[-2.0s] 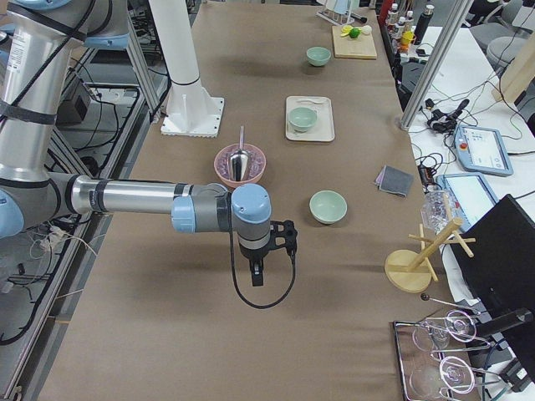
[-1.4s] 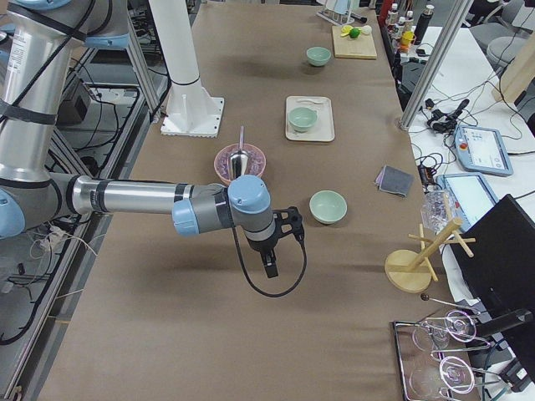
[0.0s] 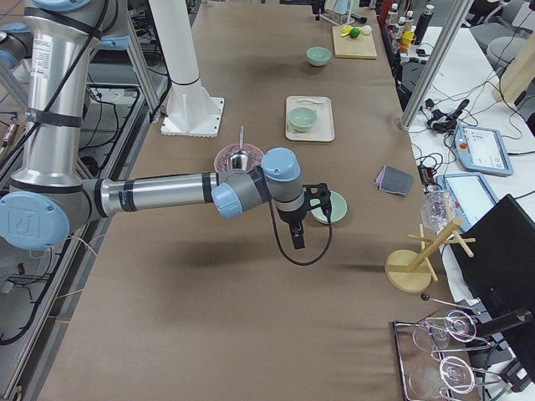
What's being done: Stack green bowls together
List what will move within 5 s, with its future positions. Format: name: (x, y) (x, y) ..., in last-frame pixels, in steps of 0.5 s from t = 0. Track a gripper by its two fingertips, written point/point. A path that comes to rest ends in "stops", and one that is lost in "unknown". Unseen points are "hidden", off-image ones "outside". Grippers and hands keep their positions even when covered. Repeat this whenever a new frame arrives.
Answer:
light green bowl: (318, 56) (318, 56) (318, 56) (317, 57) (318, 57) (318, 57) (313, 80) (309, 91) (306, 101) (303, 110) (302, 113)
robot's left gripper: (321, 25)/(318, 32) (320, 40)/(319, 47) (318, 47)/(317, 51) (317, 51)/(317, 52) (317, 51)/(317, 51) (318, 50)/(318, 51) (311, 75)/(311, 76) (305, 91)/(305, 91) (304, 99)/(304, 100) (301, 102)/(301, 103) (301, 104)/(301, 104)

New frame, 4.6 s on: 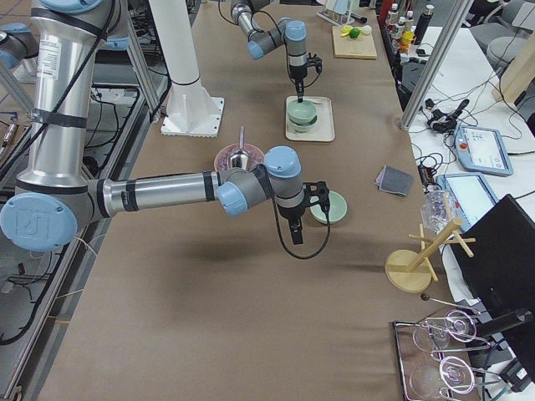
robot's left gripper: (300, 103)/(300, 103) (301, 104)/(301, 104) (302, 105)/(302, 105) (304, 107)/(304, 107) (303, 108)/(303, 108) (303, 108)/(303, 109) (304, 98)/(305, 106) (307, 61)/(305, 70) (317, 16)/(312, 24) (310, 0)/(303, 8) outside/(301, 7)
robot's right gripper: (296, 217)/(299, 242) (296, 217)/(299, 242) (296, 217)/(299, 242) (296, 217)/(299, 242) (296, 217)/(299, 242) (296, 217)/(299, 242) (296, 217)/(299, 242) (295, 221)/(298, 246) (301, 220)/(304, 245) (324, 210)/(327, 232) (323, 208)/(325, 225)

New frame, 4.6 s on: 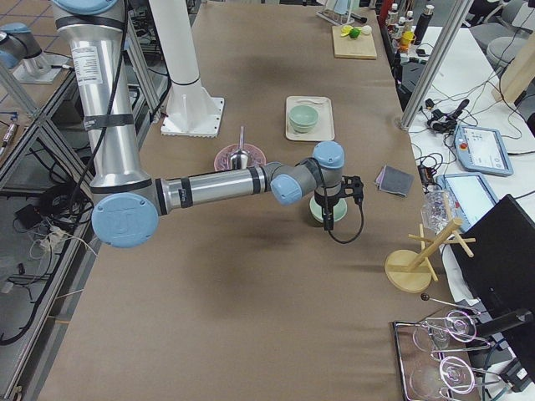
light green bowl: (328, 207) (328, 207) (328, 207) (328, 207) (328, 207) (327, 207) (328, 199) (332, 180) (330, 151) (325, 128) (317, 121)
robot's left gripper: outside/(302, 7) outside/(301, 7) outside/(301, 7) outside/(301, 7) outside/(301, 7) outside/(301, 7) outside/(301, 7) outside/(301, 7) outside outside outside
robot's right gripper: (325, 207)/(327, 228) (322, 209)/(324, 225) (322, 212)/(324, 225) (323, 217)/(325, 228) (323, 219)/(324, 226) (323, 220)/(324, 225) (325, 219)/(325, 220) (332, 196)/(332, 197) (331, 159)/(331, 160) (318, 129)/(317, 130) (307, 119)/(306, 119)

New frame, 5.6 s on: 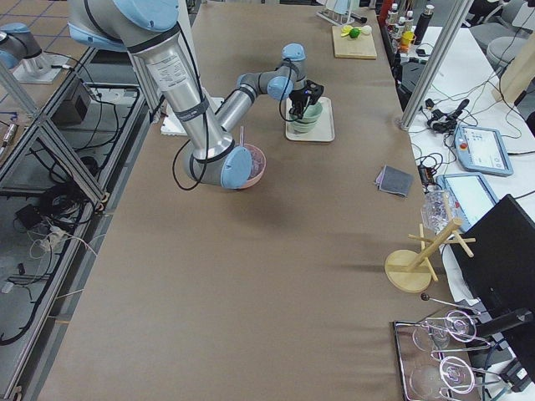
robot's right gripper: (301, 119)/(300, 119) (300, 120)/(299, 120) (298, 121)/(298, 122) (297, 122)/(297, 123) (297, 122)/(297, 123) (297, 122)/(297, 123) (298, 122)/(298, 123) (299, 121)/(298, 124) (304, 115)/(298, 128) (322, 131)/(320, 146) (326, 170)/(328, 188)

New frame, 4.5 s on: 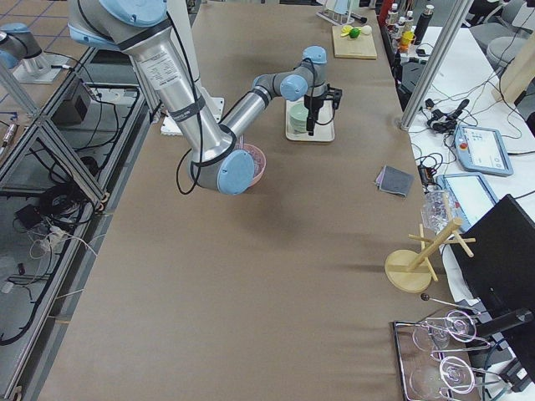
robot's right gripper: (322, 129)/(319, 144) (327, 167)/(328, 186) (307, 223)/(313, 247) (267, 264)/(268, 293) (264, 269)/(264, 299) (269, 261)/(270, 291) stops

